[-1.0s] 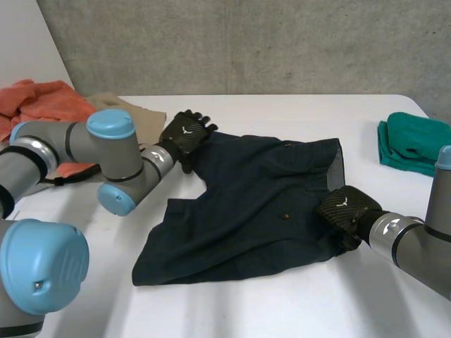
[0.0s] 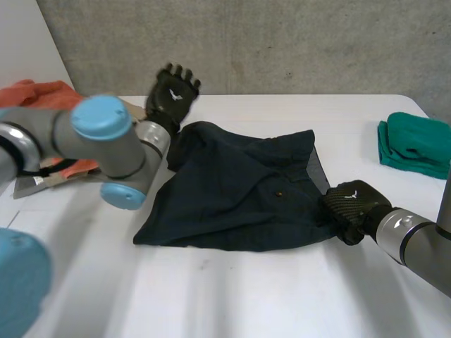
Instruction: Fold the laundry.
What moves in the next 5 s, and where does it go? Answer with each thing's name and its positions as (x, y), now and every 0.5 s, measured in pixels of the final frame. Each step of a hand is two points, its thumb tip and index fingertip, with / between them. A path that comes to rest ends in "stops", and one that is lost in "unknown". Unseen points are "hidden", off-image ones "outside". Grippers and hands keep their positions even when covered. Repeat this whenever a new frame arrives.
dark navy shorts: (238, 192) (238, 192) (240, 194) (225, 74) (243, 190) (238, 208) (238, 208) (252, 233) (257, 225) (260, 207) (262, 189)
left robot hand: (176, 134)/(197, 83) (135, 234)/(160, 183) (158, 232)/(168, 213) outside (150, 88)/(149, 41) (155, 198)/(168, 138) (181, 288)/(197, 244) (171, 315)/(184, 291) (167, 296)/(178, 277) (165, 270)/(176, 251) (164, 244)/(174, 225)
right robot hand: (336, 230)/(323, 210) (333, 234)/(321, 214) (331, 239)/(319, 220) outside (331, 101)/(333, 58) (358, 227)/(330, 183) (346, 226)/(330, 203) (363, 266)/(347, 247) (363, 265)/(347, 247) (356, 252)/(341, 233) (350, 238)/(335, 220)

